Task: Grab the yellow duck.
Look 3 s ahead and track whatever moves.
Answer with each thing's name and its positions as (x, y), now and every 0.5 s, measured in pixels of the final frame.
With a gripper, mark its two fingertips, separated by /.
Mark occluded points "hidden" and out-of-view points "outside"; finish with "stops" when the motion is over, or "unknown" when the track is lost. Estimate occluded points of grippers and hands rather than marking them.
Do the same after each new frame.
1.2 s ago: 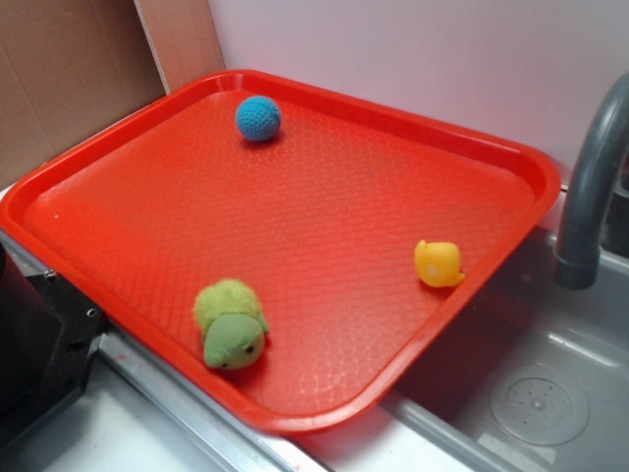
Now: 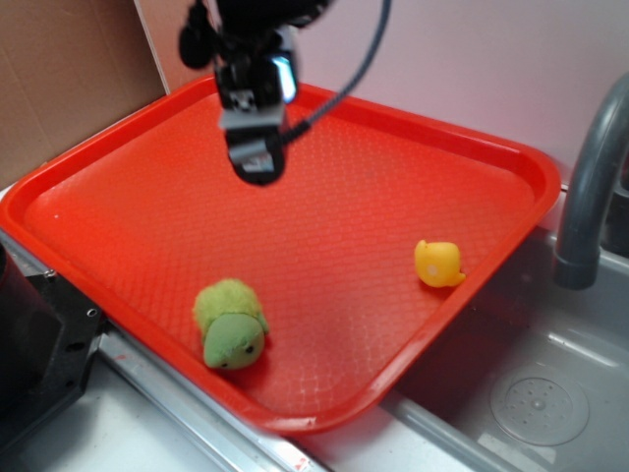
yellow rubber duck: (438, 264) (438, 264) (438, 264) (439, 264) (415, 244) (334, 186) (239, 131)
robot's right gripper: (300, 113)/(291, 172) (324, 126)/(304, 189) (394, 173)/(361, 239) (469, 245)/(426, 306) (465, 265)/(436, 306) (348, 187)/(337, 221) (191, 120)/(206, 150)

